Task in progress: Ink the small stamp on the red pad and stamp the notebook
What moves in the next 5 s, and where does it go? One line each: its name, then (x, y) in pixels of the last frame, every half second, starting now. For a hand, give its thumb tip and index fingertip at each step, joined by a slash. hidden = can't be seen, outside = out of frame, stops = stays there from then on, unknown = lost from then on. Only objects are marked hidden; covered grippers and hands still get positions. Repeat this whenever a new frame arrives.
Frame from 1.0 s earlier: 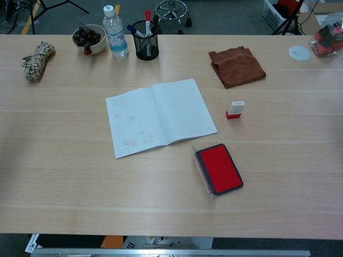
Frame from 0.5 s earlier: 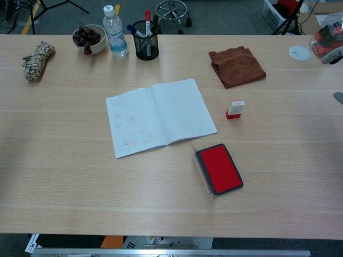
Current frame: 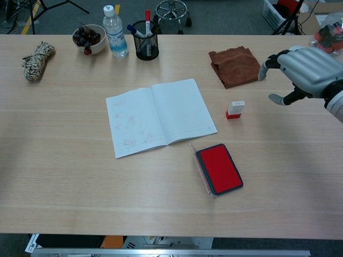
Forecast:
small white and red stamp: (235, 110) (235, 110) (235, 110) (235, 110) (233, 109) (220, 125) (222, 146) (220, 154) (219, 153) (218, 154) (218, 147)
right robot hand: (271, 97)/(260, 79) (246, 107)/(237, 93) (240, 110)/(234, 99) (237, 111)/(232, 102) (237, 110)/(234, 104) (225, 126)/(221, 120) (227, 147)/(223, 141) (225, 154)/(220, 148) (222, 155)/(217, 149) (221, 156)/(217, 150) (221, 149)/(216, 143)

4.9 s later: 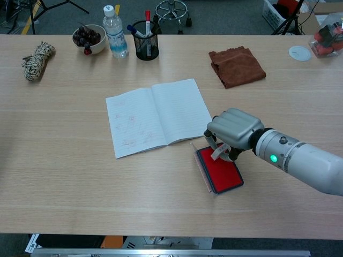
small white and red stamp: (219, 153) (215, 124) (206, 121) (202, 120) (202, 119) (201, 119) (202, 119) (208, 107) (231, 111) (234, 115) (228, 117)
right robot hand: (222, 155)/(217, 149) (219, 126)/(214, 119) (210, 123)/(205, 115) (204, 122)/(200, 115) (203, 122)/(199, 114) (202, 122)/(198, 114) (203, 122)/(199, 114) (211, 110)/(206, 102) (233, 114)/(228, 106) (236, 119)/(232, 110) (232, 119)/(225, 110)

